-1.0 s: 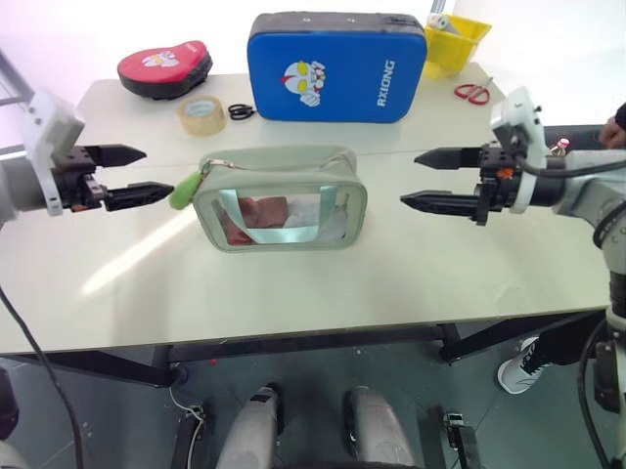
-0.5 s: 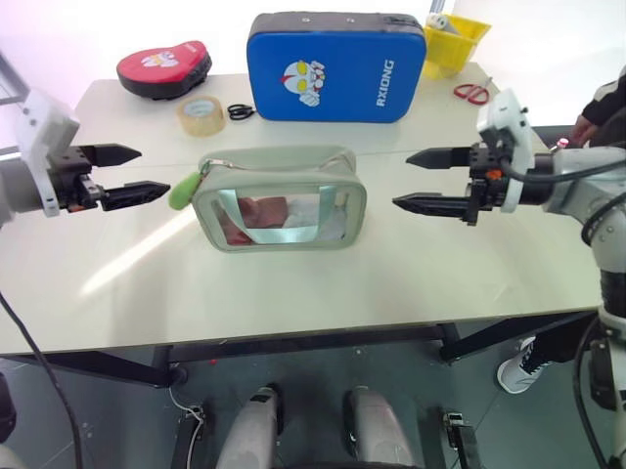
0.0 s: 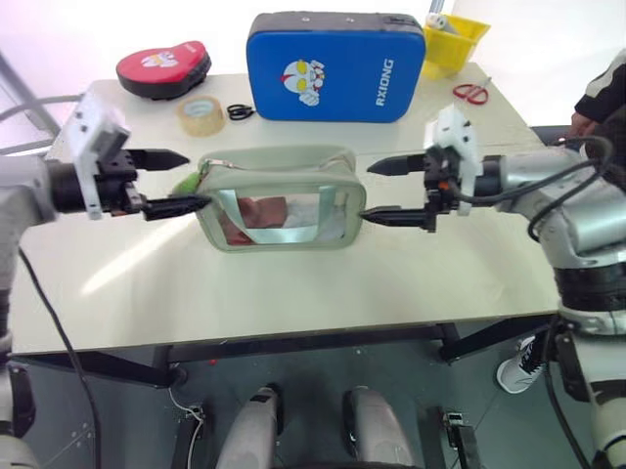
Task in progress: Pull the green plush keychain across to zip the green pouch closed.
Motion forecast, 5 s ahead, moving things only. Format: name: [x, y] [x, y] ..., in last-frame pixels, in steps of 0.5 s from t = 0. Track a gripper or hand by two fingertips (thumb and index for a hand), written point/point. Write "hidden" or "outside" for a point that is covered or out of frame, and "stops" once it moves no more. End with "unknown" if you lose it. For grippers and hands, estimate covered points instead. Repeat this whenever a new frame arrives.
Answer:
green plush keychain: [186, 190] [186, 190] [186, 187] [186, 186] [186, 181] [226, 151] [233, 156] [240, 161] [245, 160] [244, 158] [239, 167]
left gripper: [190, 160]/[212, 200] [198, 167]/[220, 207] [155, 175]/[182, 204] [172, 179]/[201, 200] [189, 186]/[193, 191] [221, 153]/[226, 159] [212, 163]/[223, 181] [203, 172]/[220, 203] [203, 191]/[212, 203] [203, 193]/[207, 198] [196, 201]/[200, 206]
right gripper: [366, 170]/[358, 215] [355, 173]/[348, 194] [351, 185]/[344, 197] [350, 188]/[343, 199] [352, 186]/[344, 196] [352, 185]/[345, 196] [353, 184]/[345, 196] [353, 184]/[345, 195] [354, 182]/[346, 194] [346, 167]/[339, 190] [308, 120]/[299, 175]
human hand: [572, 142]/[563, 140] [603, 162]/[596, 158] outside outside outside outside outside [593, 155]/[586, 149] stops

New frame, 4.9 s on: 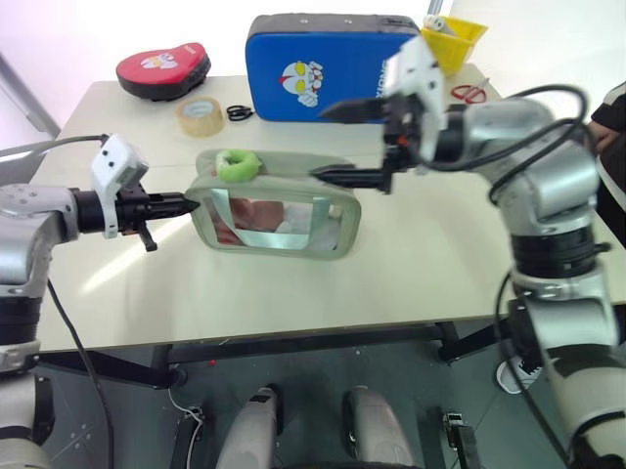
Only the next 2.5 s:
green pouch with clear window: [274, 204] [277, 205] [279, 206] [285, 205] [289, 205] [290, 207]
green plush keychain: [239, 166] [242, 169] [250, 154] [339, 148] [393, 164] hidden
left gripper: [196, 200]/[200, 205] [199, 205]/[203, 209] [202, 207]/[205, 211] [207, 207]/[211, 211] stops
right gripper: [319, 114]/[309, 173] [262, 142]/[257, 181] [238, 146]/[234, 156] [336, 134]/[331, 142] [393, 151]/[388, 159] [379, 196]/[376, 204]

